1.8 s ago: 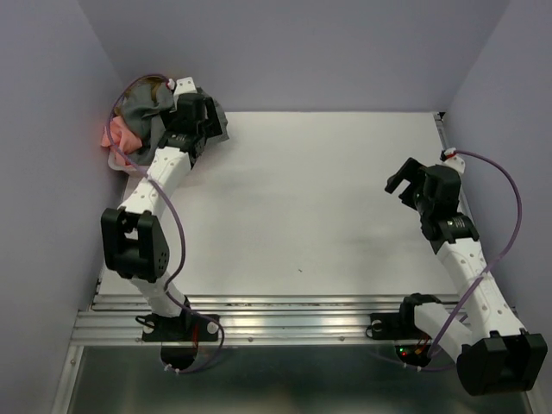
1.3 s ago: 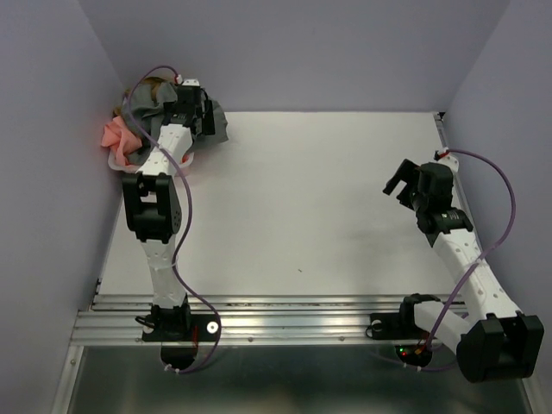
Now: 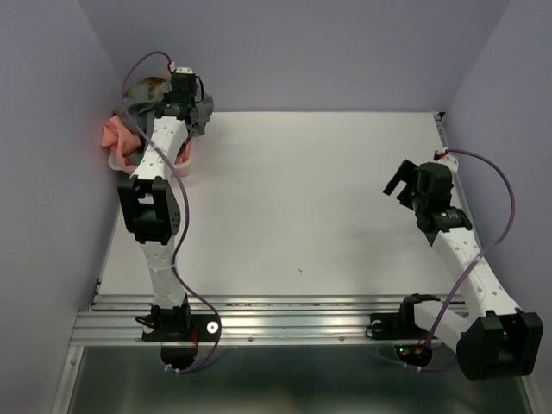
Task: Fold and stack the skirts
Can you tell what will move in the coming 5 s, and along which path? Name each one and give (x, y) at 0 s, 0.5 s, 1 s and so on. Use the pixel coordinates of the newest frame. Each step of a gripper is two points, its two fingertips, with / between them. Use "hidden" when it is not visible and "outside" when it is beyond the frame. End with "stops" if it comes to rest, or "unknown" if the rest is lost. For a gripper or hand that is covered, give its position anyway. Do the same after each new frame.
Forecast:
grey pleated skirt: (164, 117) (168, 95) (197, 100) (301, 163) (327, 197) (327, 197) (327, 197) (327, 197) (325, 196) stops
robot's left gripper: (180, 122)/(180, 122) (145, 45)/(145, 45) outside (297, 99)/(320, 104) (278, 170)/(305, 172) (267, 236)/(292, 236) (285, 242)/(308, 244) (295, 241)/(296, 241) (289, 240)/(289, 240) (282, 238)/(282, 238) (275, 236)/(275, 236)
robot's right gripper: (390, 182)/(417, 196) (389, 182)/(416, 196) (391, 184)/(418, 198) (393, 185)/(418, 200) (388, 195)/(413, 210) (378, 202)/(402, 216) (378, 200)/(403, 213) (377, 200)/(402, 213) (369, 206)/(394, 218) (368, 208)/(383, 215) (369, 218)/(370, 218)

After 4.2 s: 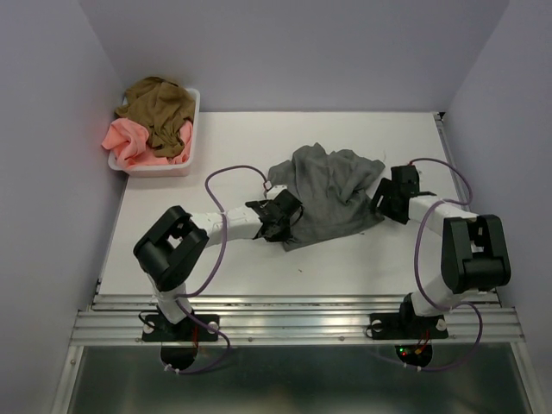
grey pleated skirt: (324, 196) (323, 196) (315, 183) (308, 153) (307, 126) (293, 108) (299, 151) (304, 187) (308, 203) (311, 207) (313, 209)
robot's left gripper: (283, 239)/(283, 239) (281, 238)/(281, 238) (269, 221)/(269, 221) (251, 89)/(251, 89) (247, 82)/(247, 82) (242, 68)/(242, 68) (254, 187)/(254, 187) (264, 230)/(264, 230) (267, 252)/(267, 252) (247, 257)/(271, 252) (252, 188)/(277, 184)
robot's right gripper: (370, 207)/(389, 216) (367, 211)/(376, 215) (372, 205)/(374, 206) (407, 98)/(409, 99) (393, 88)/(396, 88) (371, 58)/(374, 58) (363, 178)/(365, 179) (374, 212)/(376, 213) (375, 239)/(377, 240) (373, 218)/(399, 232) (347, 174)/(372, 182)

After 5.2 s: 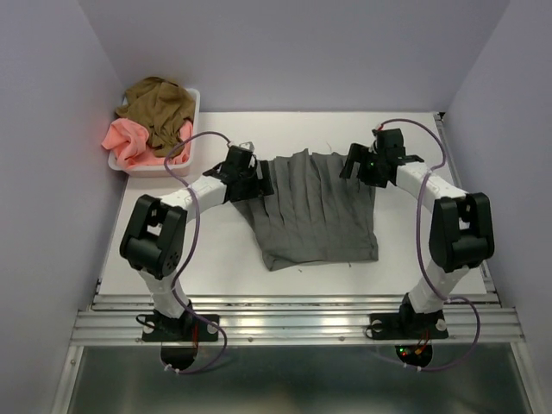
grey pleated skirt: (313, 209) (309, 203) (306, 199) (306, 199) (306, 199) (306, 199) (301, 202) (292, 212) (300, 202) (309, 201) (317, 209)
robot's left gripper: (249, 196)/(274, 192) (242, 192)/(265, 186) (238, 188)/(260, 182) (203, 182)/(227, 170) (211, 192)/(231, 183) (228, 184)/(228, 184) (218, 172)/(218, 172) (220, 156)/(220, 156) (279, 122)/(279, 122) (320, 127)/(320, 127) (334, 146)/(334, 146)
robot's right gripper: (339, 176)/(363, 182) (329, 170)/(351, 173) (333, 169)/(356, 171) (275, 200)/(301, 185) (253, 259)/(272, 238) (266, 252)/(271, 248) (265, 253)/(266, 252) (260, 249)/(261, 248) (298, 231)/(300, 230) (325, 228)/(326, 228) (338, 238)/(339, 238)

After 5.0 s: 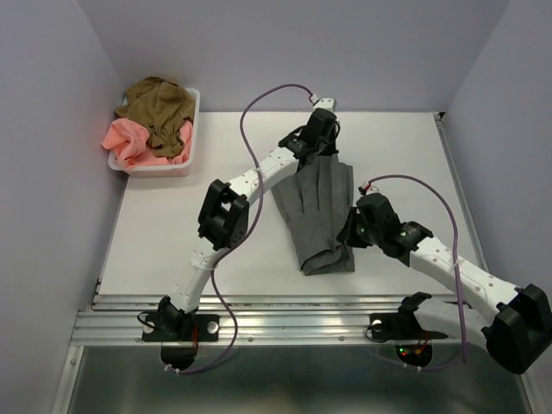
grey pleated skirt: (317, 209) (322, 213) (322, 213) (322, 213) (322, 213) (319, 213) (303, 207) (297, 205) stops
robot's left gripper: (334, 146)/(334, 146) (343, 163)/(343, 163) (345, 163)/(362, 166) (327, 139)/(355, 144) (295, 185)/(320, 190) (291, 189)/(315, 192) (267, 212)/(292, 209) (273, 223)/(298, 220) (285, 196)/(301, 195) (294, 204)/(294, 204) (295, 209)/(295, 209)
robot's right gripper: (338, 238)/(339, 238) (343, 248)/(345, 249) (337, 239)/(355, 244) (317, 229)/(341, 230) (323, 245)/(349, 250) (325, 243)/(352, 247) (328, 222)/(352, 212) (326, 197)/(343, 177) (347, 174)/(374, 170) (350, 196)/(373, 200) (347, 203)/(360, 206)

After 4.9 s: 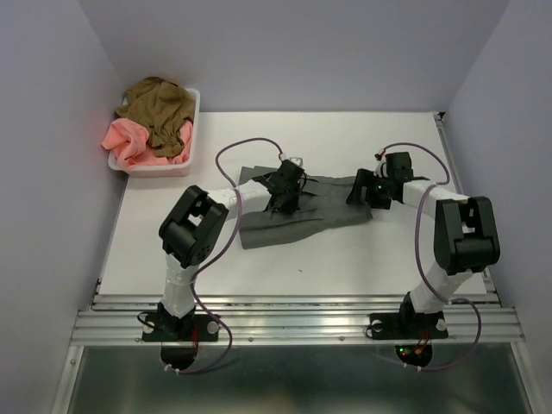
grey pleated skirt: (298, 208) (294, 205) (291, 202) (289, 199) (287, 199) (286, 198) stops
robot's left gripper: (294, 209)/(294, 209) (300, 207)/(300, 207) (306, 205)/(306, 205) (309, 204)/(309, 204) (299, 205)/(299, 205) (263, 196)/(263, 196) (265, 204)/(265, 204) (266, 203)/(266, 203) (266, 203)/(266, 203) (266, 203)/(266, 203) (259, 197)/(259, 197)
robot's right gripper: (345, 201)/(364, 206) (356, 202)/(356, 202) (340, 179)/(341, 179) (301, 180)/(302, 180) (311, 181)/(312, 181) (316, 179)/(317, 179) (302, 176)/(303, 176) (277, 193)/(278, 193) (260, 196)/(275, 193) (260, 174)/(278, 168) (290, 168)/(294, 167)

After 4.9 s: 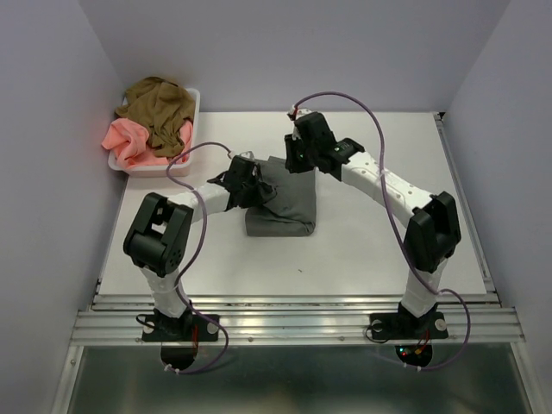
grey pleated skirt: (282, 199) (282, 199) (282, 199) (280, 200) (289, 202) (297, 204) stops
robot's left gripper: (261, 202)/(261, 202) (254, 164)/(254, 164) (285, 188)/(285, 188) (270, 210)/(270, 210) (277, 187)/(277, 187) (290, 186)/(290, 186) (285, 167)/(285, 167) (278, 183)/(278, 183) (278, 184)/(278, 184) (250, 158)/(275, 155) (212, 194)/(240, 185)
robot's right gripper: (286, 165)/(291, 164) (295, 170)/(298, 169) (295, 170)/(296, 170) (297, 185)/(298, 185) (315, 208)/(316, 208) (301, 202)/(319, 204) (305, 176)/(325, 177) (320, 183)/(325, 184) (318, 184)/(323, 185) (296, 169)/(321, 168) (276, 208)/(301, 200)

